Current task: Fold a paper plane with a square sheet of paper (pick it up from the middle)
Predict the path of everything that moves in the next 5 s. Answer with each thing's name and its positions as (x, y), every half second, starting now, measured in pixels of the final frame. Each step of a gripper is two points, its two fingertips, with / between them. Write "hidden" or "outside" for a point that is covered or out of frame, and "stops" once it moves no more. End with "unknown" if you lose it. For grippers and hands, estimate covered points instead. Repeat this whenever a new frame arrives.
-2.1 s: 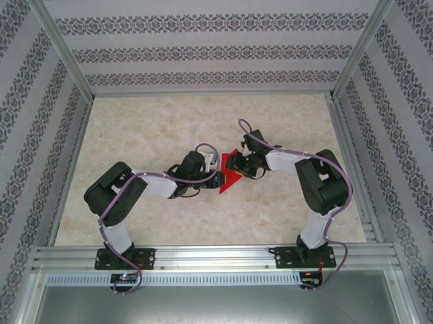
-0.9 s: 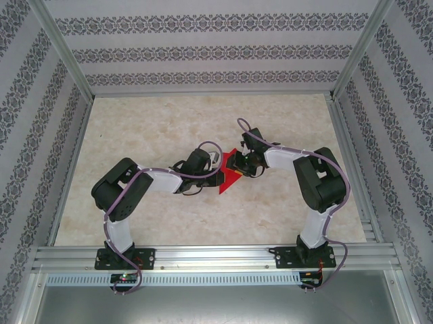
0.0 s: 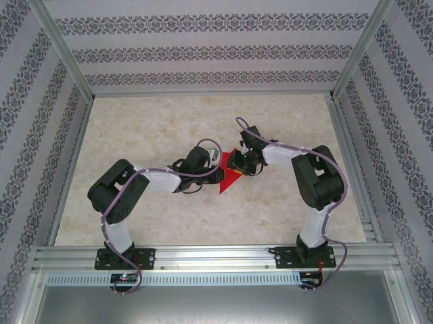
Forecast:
robot's left gripper: (222, 175)/(223, 175) (222, 175)/(223, 175) (222, 176)/(222, 176) (222, 176)/(222, 176) (222, 176)/(222, 176) (222, 176)/(222, 176) (221, 177)/(222, 177) (220, 176)/(221, 176) (220, 183)/(221, 182) stops
robot's right gripper: (229, 168)/(236, 171) (229, 168)/(236, 171) (229, 169)/(236, 172) (229, 168)/(235, 172) (232, 165)/(238, 167) (227, 172)/(227, 172) (227, 176)/(227, 176) (225, 180)/(225, 180) (224, 180)/(225, 180) (229, 171)/(231, 172) (224, 177)/(225, 177)

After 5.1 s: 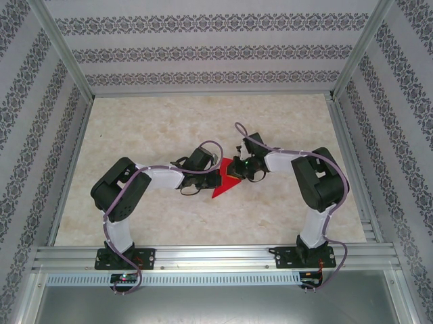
robot's left gripper: (219, 184)/(220, 184) (219, 184)/(220, 184) (219, 184)/(220, 184) (219, 184)/(220, 184) (219, 183)/(220, 183) (220, 183)/(221, 183) (222, 184)/(225, 184) (220, 188)/(221, 188) (217, 191)/(218, 191) (215, 194)/(216, 194) (214, 197)/(215, 197)
robot's right gripper: (227, 174)/(228, 175) (233, 160)/(234, 161) (228, 171)/(229, 171) (243, 153)/(244, 154) (228, 166)/(228, 166) (225, 175)/(225, 175) stops

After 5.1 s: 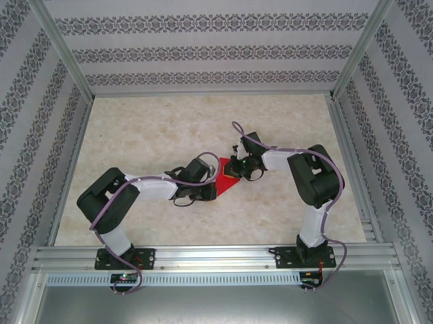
robot's left gripper: (214, 197)/(214, 197) (211, 201)/(212, 201) (216, 187)/(216, 187) (221, 186)/(221, 186) (215, 196)/(215, 196) (215, 187)/(215, 187) (216, 190)/(217, 190) stops
robot's right gripper: (224, 175)/(224, 175) (224, 175)/(224, 175) (224, 175)/(224, 175) (224, 175)/(224, 175) (224, 175)/(224, 175) (224, 175)/(224, 175) (224, 174)/(224, 174) (222, 173)/(222, 173) (219, 182)/(219, 182) stops

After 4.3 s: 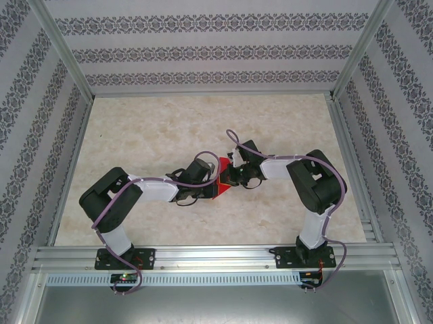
red folded paper: (227, 176) (227, 176) (227, 176) (226, 175) (226, 175) (224, 173) (220, 169) (217, 164) (216, 147) (214, 148) (211, 148)
robot's left gripper: (216, 192)/(216, 192) (216, 192)/(216, 192) (215, 192)/(216, 192) (215, 192)/(216, 192) (214, 188)/(218, 187) (200, 173)/(213, 171) (185, 176)/(204, 171) (178, 177)/(196, 168) (202, 162)/(211, 152) (209, 157)/(211, 153) (206, 155)/(206, 155)
robot's right gripper: (219, 183)/(219, 183) (218, 184)/(218, 184) (227, 168)/(227, 168) (237, 154)/(237, 154) (239, 150)/(245, 154) (226, 168)/(232, 171) (221, 167)/(224, 169) (217, 165)/(217, 165) (215, 141)/(216, 141) (213, 141)/(213, 142) (223, 139)/(228, 147)

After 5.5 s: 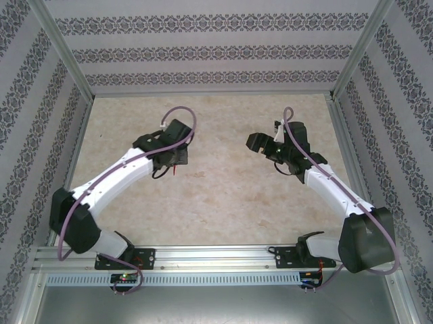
red folded paper: (176, 153) (193, 162) (195, 169) (195, 169) (201, 171) (214, 169) stops
robot's left gripper: (175, 155)/(176, 155) (189, 167)/(196, 168) (185, 160)/(201, 157) (145, 171)/(165, 161) (144, 173)/(164, 163) (151, 173)/(170, 163) (170, 176)/(186, 165) (191, 181)/(202, 171) (204, 181)/(214, 173) (206, 180)/(215, 172) (209, 178)/(216, 171)
robot's right gripper: (247, 141)/(261, 148) (255, 151)/(270, 160) (228, 164)/(241, 169) (183, 176)/(193, 177) (197, 188)/(207, 186) (217, 172)/(229, 170) (212, 170)/(223, 171) (215, 172)/(225, 174) (217, 169)/(225, 174) stops

